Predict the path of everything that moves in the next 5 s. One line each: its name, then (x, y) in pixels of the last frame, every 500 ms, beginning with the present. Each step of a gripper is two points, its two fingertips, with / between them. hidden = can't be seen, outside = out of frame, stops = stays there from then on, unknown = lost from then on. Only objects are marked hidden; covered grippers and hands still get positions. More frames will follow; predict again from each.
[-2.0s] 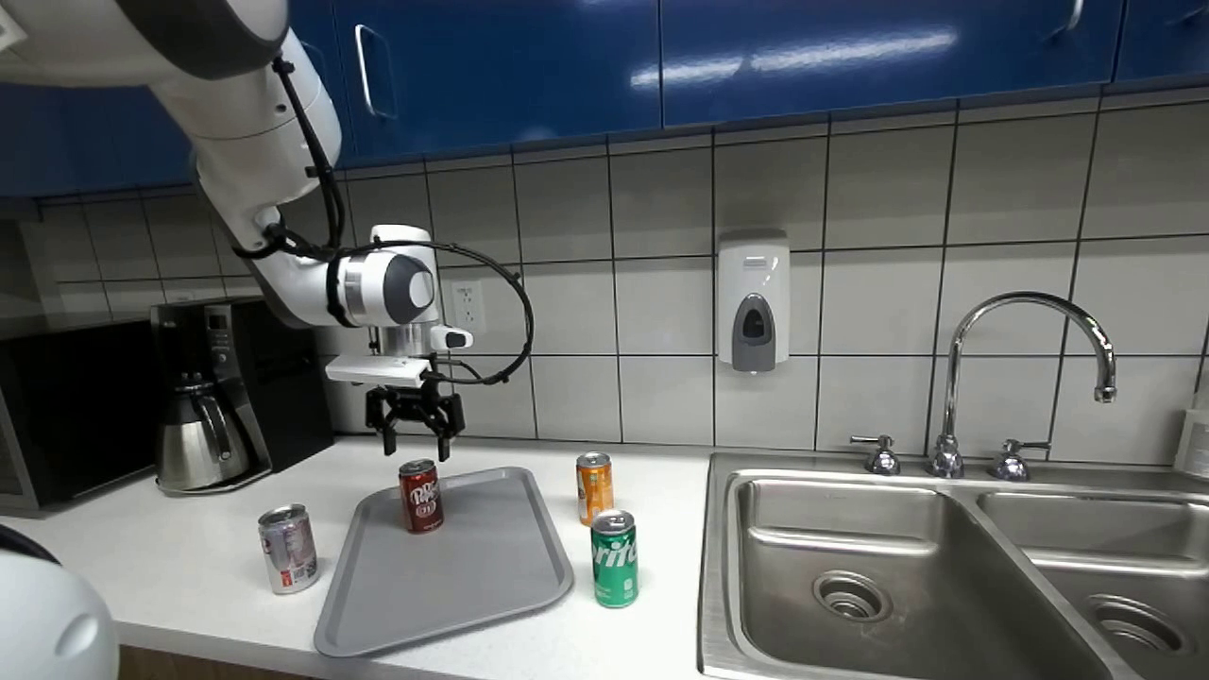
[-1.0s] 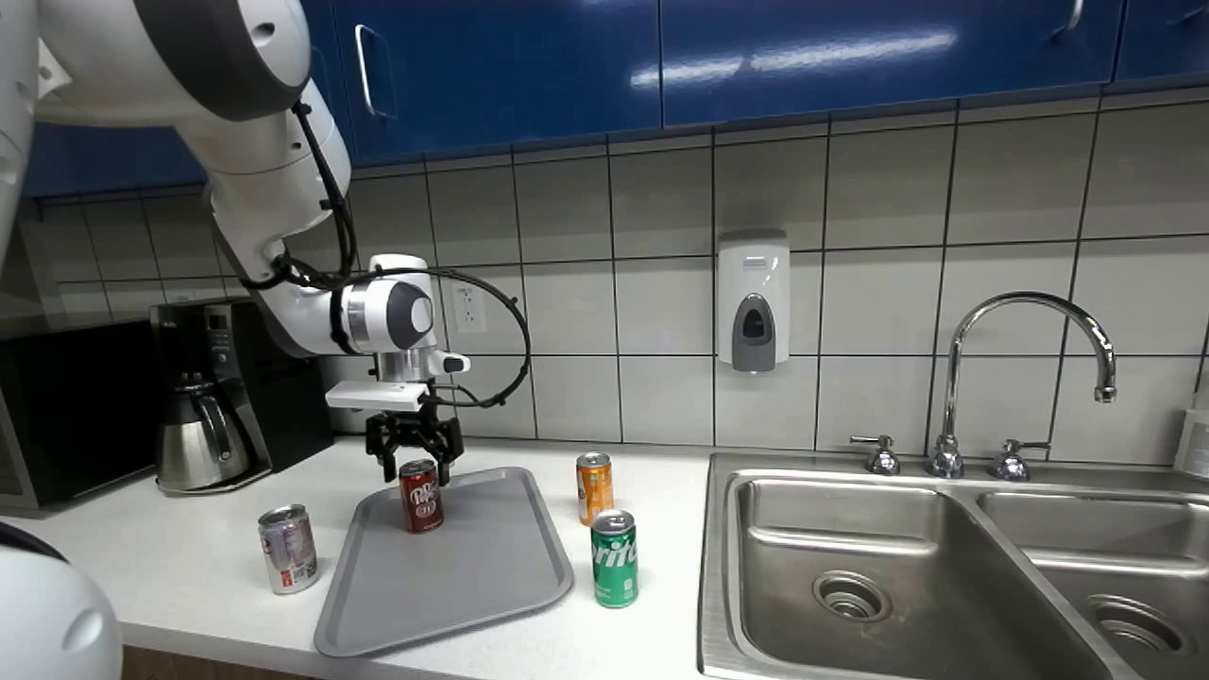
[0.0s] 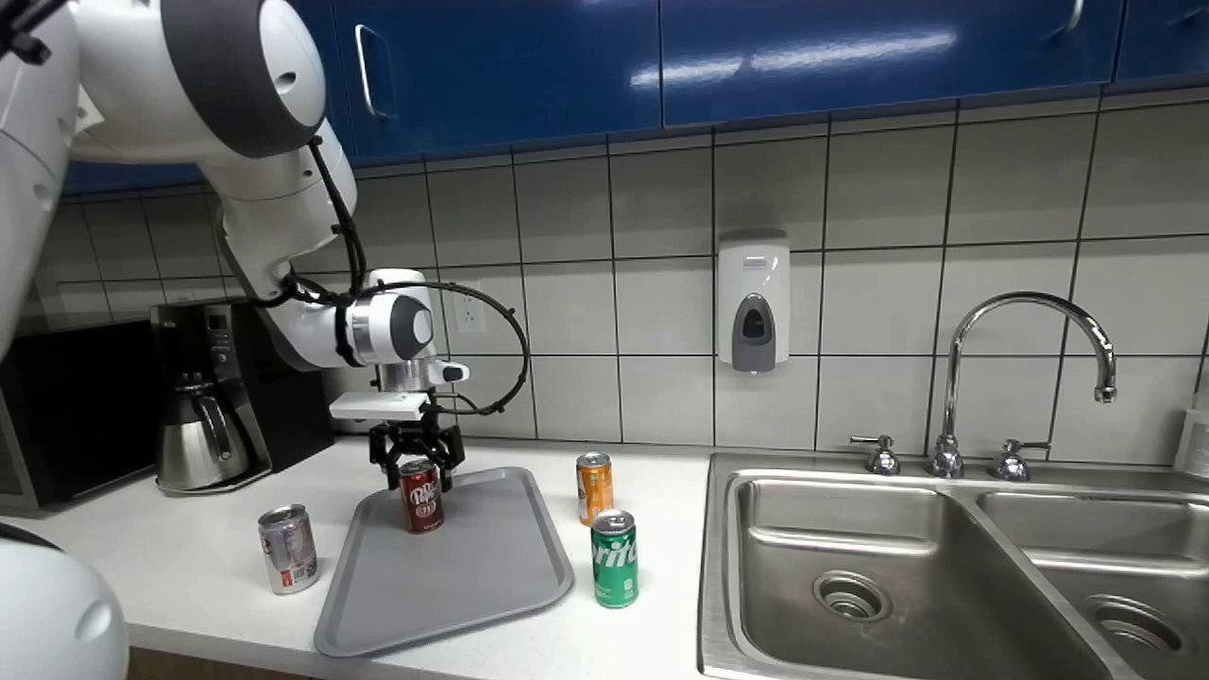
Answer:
red Dr Pepper can: (421, 497) (421, 497) (421, 497) (420, 493) (403, 465) (374, 445) (349, 439) (343, 438) (314, 444) (283, 451) (278, 457)
gripper: (447, 489)/(397, 488) (447, 488)/(397, 488) (440, 494)/(407, 493) (438, 489)/(406, 489) (422, 461)/(389, 461) (394, 441)/(361, 442) (369, 436)/(335, 437) (363, 435)/(328, 436) (344, 439)/(309, 440) (297, 448)/(260, 449) (300, 451)/(264, 452)

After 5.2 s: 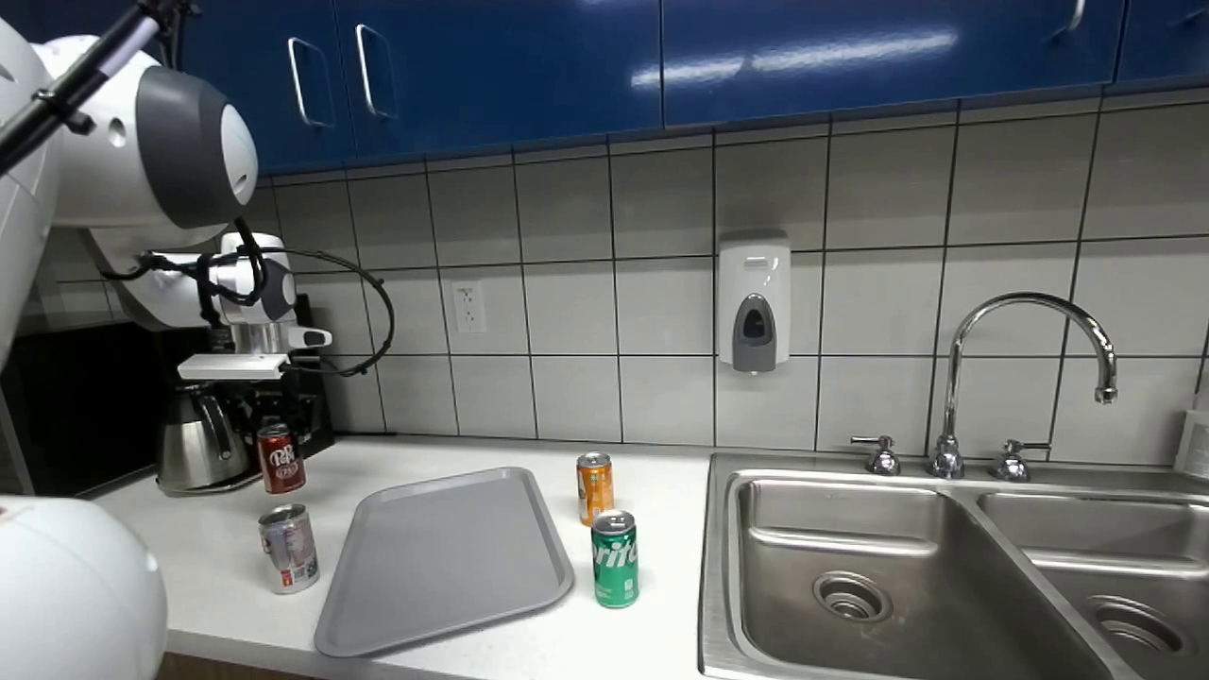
red Dr Pepper can: (280, 459) (280, 464) (283, 474) (286, 485) (289, 495) (289, 498) (289, 501) stops
gripper: (301, 454)/(266, 456) (300, 460)/(264, 462) (301, 466)/(265, 468) (307, 480)/(271, 483) (311, 489)/(274, 492) (311, 494)/(275, 498) (312, 495)/(275, 498) (320, 480)/(264, 485) (318, 451)/(262, 455) (335, 431)/(279, 435) (363, 436)/(306, 440)

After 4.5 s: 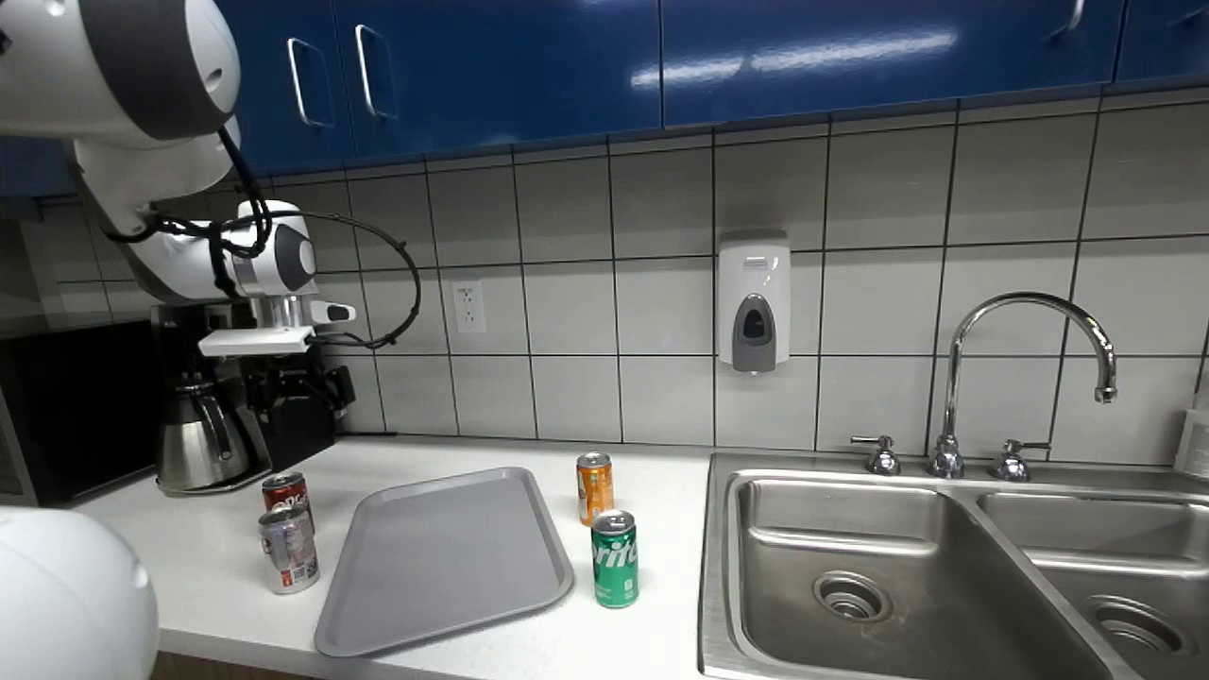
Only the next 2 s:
gripper: (337, 431)/(281, 435) (364, 437)/(308, 441) (386, 441)/(327, 444) (389, 453)/(328, 453) (389, 455)/(325, 455)

